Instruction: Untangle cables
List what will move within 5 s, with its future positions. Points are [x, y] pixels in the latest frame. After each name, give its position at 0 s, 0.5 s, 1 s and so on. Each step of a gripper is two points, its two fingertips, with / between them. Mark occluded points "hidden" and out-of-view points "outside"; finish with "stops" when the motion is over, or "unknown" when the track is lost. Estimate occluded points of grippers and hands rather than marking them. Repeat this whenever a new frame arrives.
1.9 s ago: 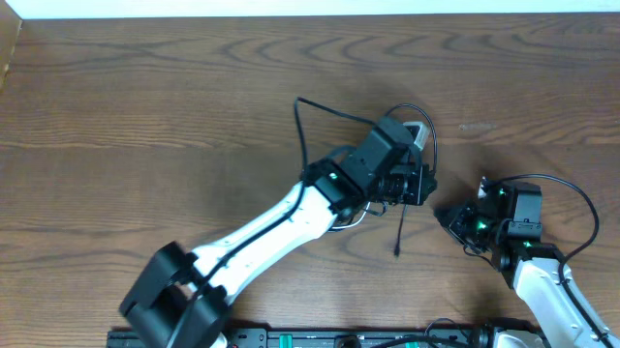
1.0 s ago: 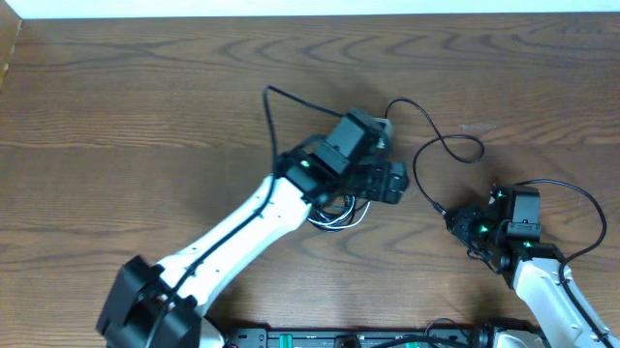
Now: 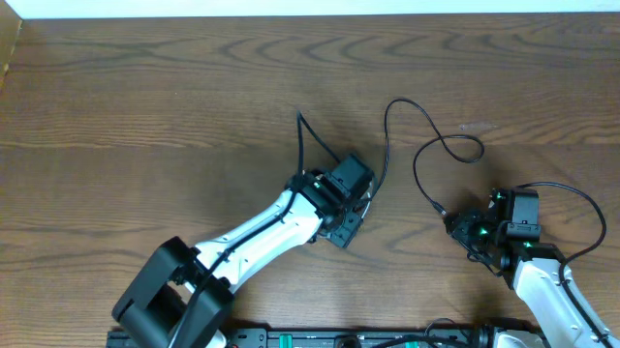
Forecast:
white cable: [337, 203] [333, 196] [328, 189] [352, 193] [371, 195] [371, 186] [372, 183] [373, 185] [372, 216] [361, 215] [361, 215]
black USB cable: [334, 201] [336, 197] [337, 193] [348, 192] [358, 190] [366, 185] [370, 184] [372, 185] [362, 213] stops
robot's left gripper: [326, 217]/[349, 234] [328, 219]/[349, 238] [333, 221]/[344, 230] [345, 217]/[346, 218] [372, 180]/[373, 181] [373, 169]/[374, 170] [374, 171]/[375, 171] [375, 171]/[375, 171] [358, 175]/[381, 180] [336, 176]/[366, 182] [330, 176]/[360, 183]
robot's right gripper: [448, 219]/[458, 230] [448, 221]/[459, 232] [448, 221]/[459, 232] [441, 216]/[447, 221] [412, 193]/[416, 194] [406, 197]/[408, 199] [408, 193]/[410, 198] [407, 193]/[408, 198] [401, 195]/[403, 200] [402, 194]/[405, 199] [400, 202]/[412, 224]

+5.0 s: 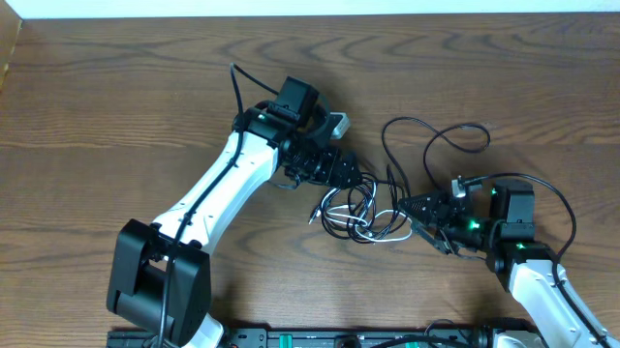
white cable: [361, 215] [360, 217] [359, 217] [358, 217] [354, 208] [335, 187] [306, 180] [288, 182] [301, 187] [306, 189] [303, 183]
thin black cable: [412, 171] [412, 171] [412, 171] [412, 171] [409, 170] [420, 172] [415, 182] [401, 189] [408, 189] [407, 189] [393, 182]
black USB cable: [359, 211] [359, 212] [359, 212] [358, 212] [350, 203] [346, 190] [348, 186] [349, 186] [355, 190] [356, 194] [346, 192]
robot's left gripper: [330, 176]/[360, 183] [335, 182]/[367, 198] [335, 185]/[358, 197] [338, 188]/[353, 196] [318, 191]/[319, 192] [276, 163]/[277, 163] [222, 150]/[223, 150] [221, 150]/[222, 149] [246, 157]/[248, 156] [247, 167]/[280, 154] [263, 157]/[296, 153]
robot's right gripper: [400, 202]/[412, 224] [388, 210]/[405, 228] [375, 211]/[392, 222] [378, 216]/[387, 221] [394, 220]/[394, 220] [452, 206]/[452, 206] [482, 209]/[482, 209] [483, 210]/[483, 210] [481, 210]/[481, 210] [452, 203]/[469, 222] [403, 215]/[420, 230]

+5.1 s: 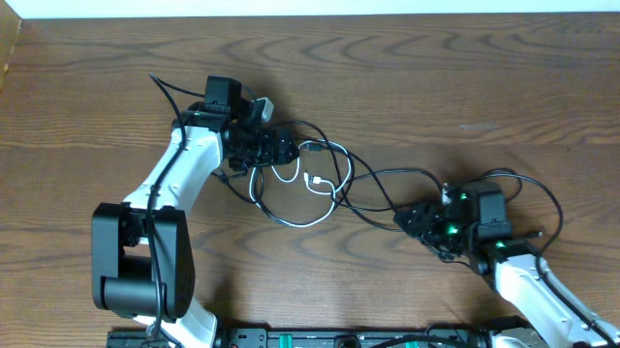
thin black cable: [389, 180] [378, 177] [377, 174] [376, 173] [375, 175] [372, 176] [370, 178] [347, 167] [339, 165] stops
robot's left gripper: [267, 158]/[299, 154] [271, 157]/[302, 155] [278, 143]/[281, 143] [265, 141]/[291, 140] stops
robot's right gripper: [394, 218]/[412, 232] [382, 218]/[402, 233] [381, 219]/[404, 232] [383, 221]/[408, 236] [429, 195]/[470, 212] [448, 192]/[493, 214] [409, 174]/[448, 194] [359, 162]/[393, 173] [356, 170]/[369, 172] [357, 176]/[357, 176] [340, 174]/[360, 177]

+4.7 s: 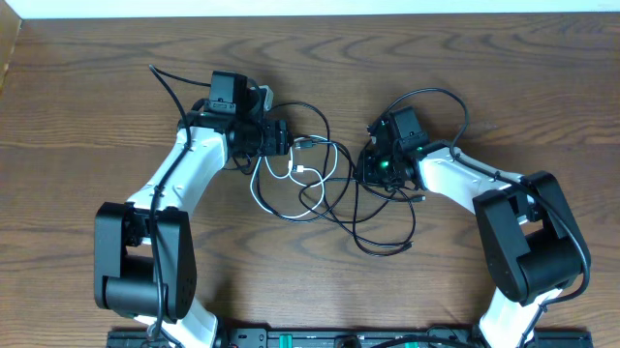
robot's left gripper: [264, 141]/[292, 140] [264, 141]/[292, 140] [264, 141]/[292, 140] [264, 141]/[292, 140] [255, 143]/[284, 140] [238, 140]/[266, 131] [229, 145]/[265, 126] [217, 148]/[251, 125] stops
robot's right gripper: [355, 176]/[358, 177] [336, 174]/[360, 178] [346, 179]/[366, 182] [326, 178]/[355, 177] [292, 174]/[324, 164] [287, 163]/[323, 152] [274, 165]/[305, 154] [274, 178]/[304, 167] [273, 176]/[302, 164] [290, 181]/[314, 169] [279, 178]/[306, 164]

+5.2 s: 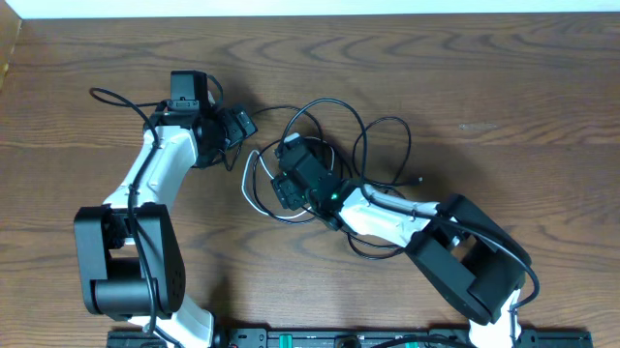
white cable: [287, 178] [286, 178] [294, 174] [303, 170] [311, 157] [320, 133] [334, 118] [340, 147] [352, 174] [375, 180] [384, 185]
robot's right gripper: [277, 181]/[304, 166] [287, 179]/[303, 169] [295, 181]/[295, 181] [286, 128]/[286, 128] [306, 48]/[306, 48] outside outside outside [457, 97]/[457, 97] [512, 151]/[512, 151] [514, 156]/[561, 177]

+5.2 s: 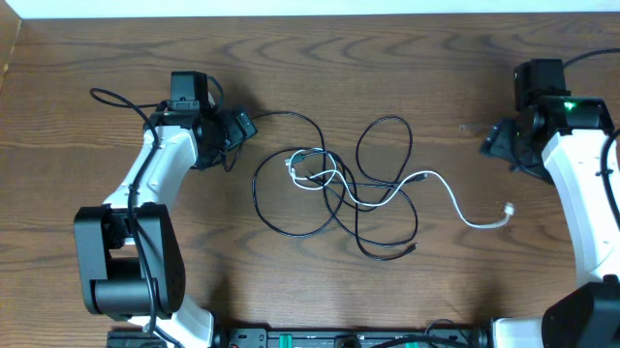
white cable: [386, 188] [386, 189] [386, 189] [386, 189] [386, 189] [386, 189] [384, 189] [379, 184] [376, 178] [348, 168] [339, 125]
robot's right gripper: [493, 146]/[542, 167] [422, 147]/[459, 157] [345, 172]/[372, 161] [319, 181]/[339, 164] [316, 181]/[336, 163] [316, 179]/[334, 162] [325, 178]/[329, 174] [335, 168]/[335, 168] [344, 125]/[344, 125] [358, 105]/[358, 105] [389, 69]/[389, 69]

